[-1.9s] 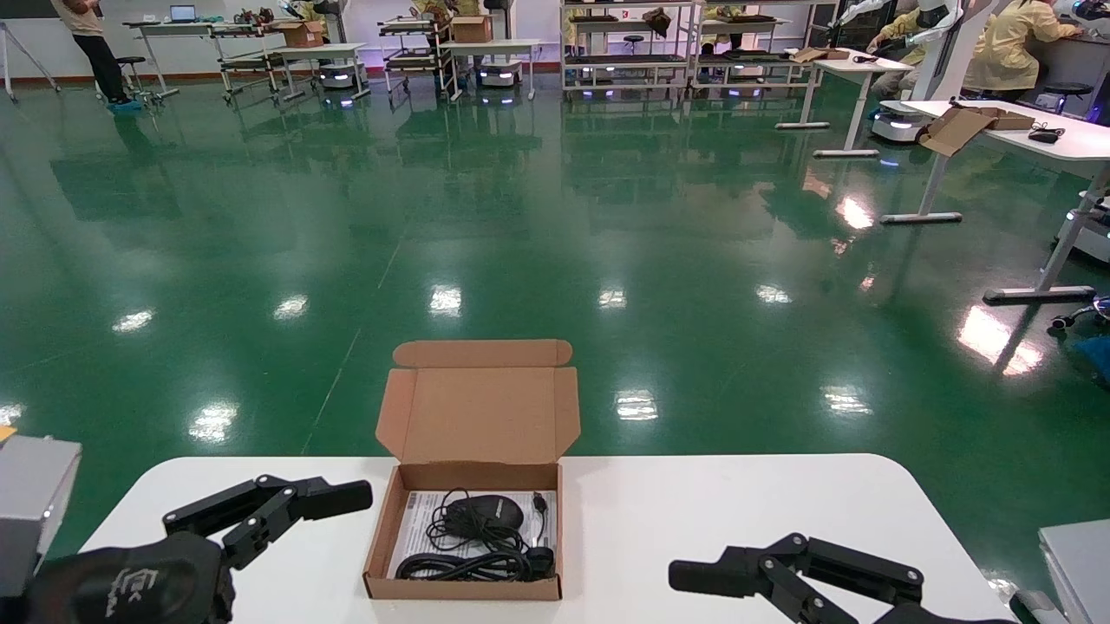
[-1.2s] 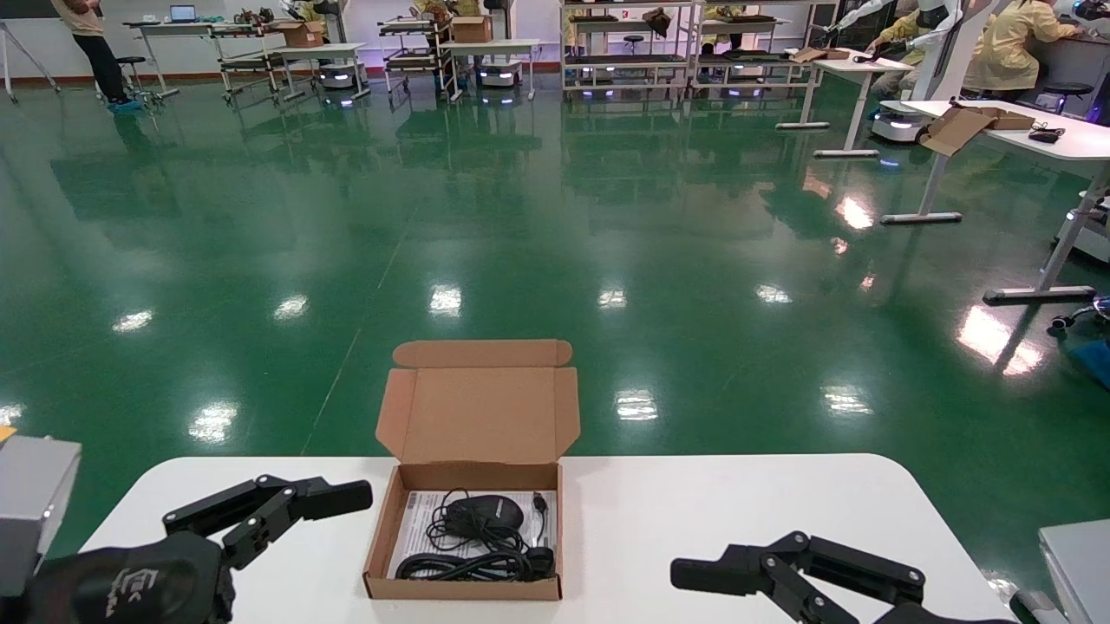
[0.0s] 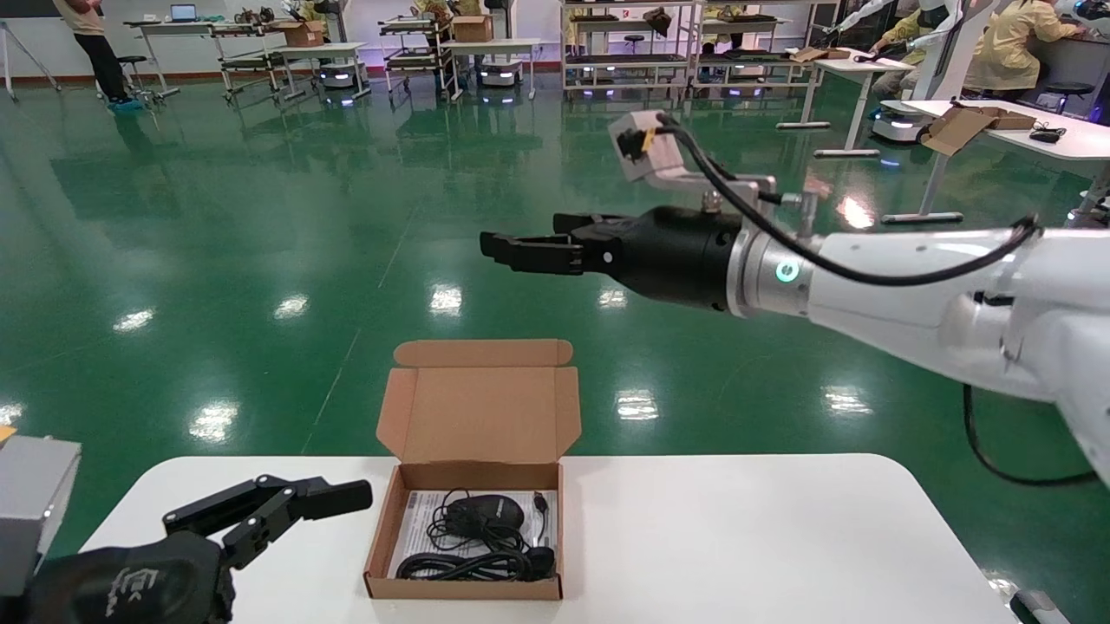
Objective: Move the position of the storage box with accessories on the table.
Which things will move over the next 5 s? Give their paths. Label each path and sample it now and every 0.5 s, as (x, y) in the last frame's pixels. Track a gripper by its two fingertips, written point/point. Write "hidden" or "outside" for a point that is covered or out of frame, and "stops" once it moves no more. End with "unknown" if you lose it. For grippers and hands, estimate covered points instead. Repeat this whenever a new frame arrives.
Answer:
robot's right gripper: (499, 250)/(555, 232) (509, 331)/(563, 315) (503, 422)/(557, 405) (526, 512)/(579, 494) (551, 494)/(603, 480) (554, 487)/(606, 476) (611, 457)/(663, 452) (581, 460)/(634, 465) (546, 501)/(600, 508) (540, 525)/(595, 531) (538, 529)/(589, 533)

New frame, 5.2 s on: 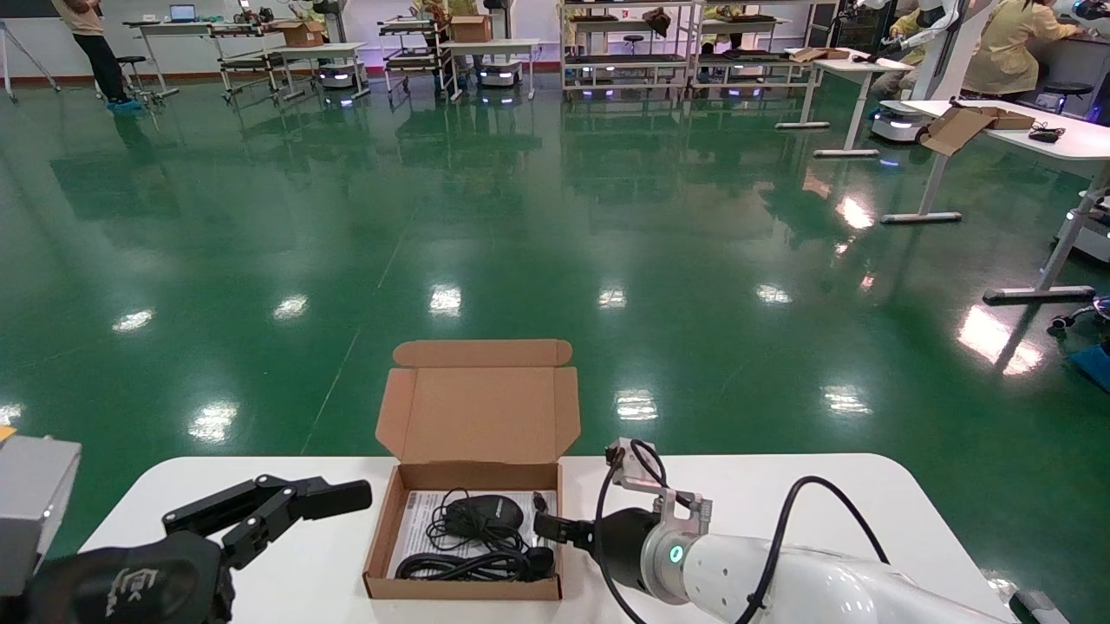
open cardboard box with accessories: (472, 473) (472, 473) (461, 485) (498, 403) (535, 321) (572, 239) (662, 318) (751, 396) (826, 462) (848, 473) (860, 480)
robot's right gripper: (540, 530)/(585, 534) (549, 535)/(571, 536) (555, 538)/(561, 539) (557, 507)/(560, 507) (574, 396)/(577, 396) (686, 293)/(689, 294) (843, 320)/(847, 320) (932, 420)/(935, 420) (958, 485)/(961, 484) (977, 519)/(981, 518) (980, 528)/(984, 528)

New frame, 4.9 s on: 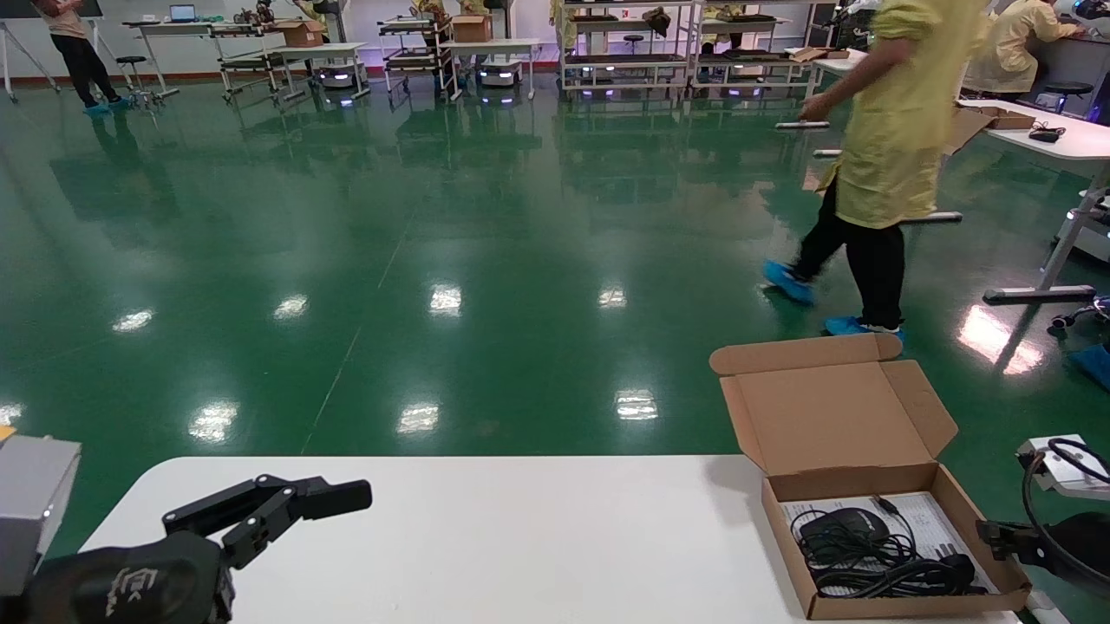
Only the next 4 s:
robot's right gripper: (983, 529)/(986, 528) (976, 528)/(981, 527) (964, 496)/(982, 493) (893, 353)/(935, 353) (850, 287)/(906, 293) (772, 330)/(822, 329) (712, 380)/(753, 361) (683, 487)/(712, 423) outside/(697, 580)

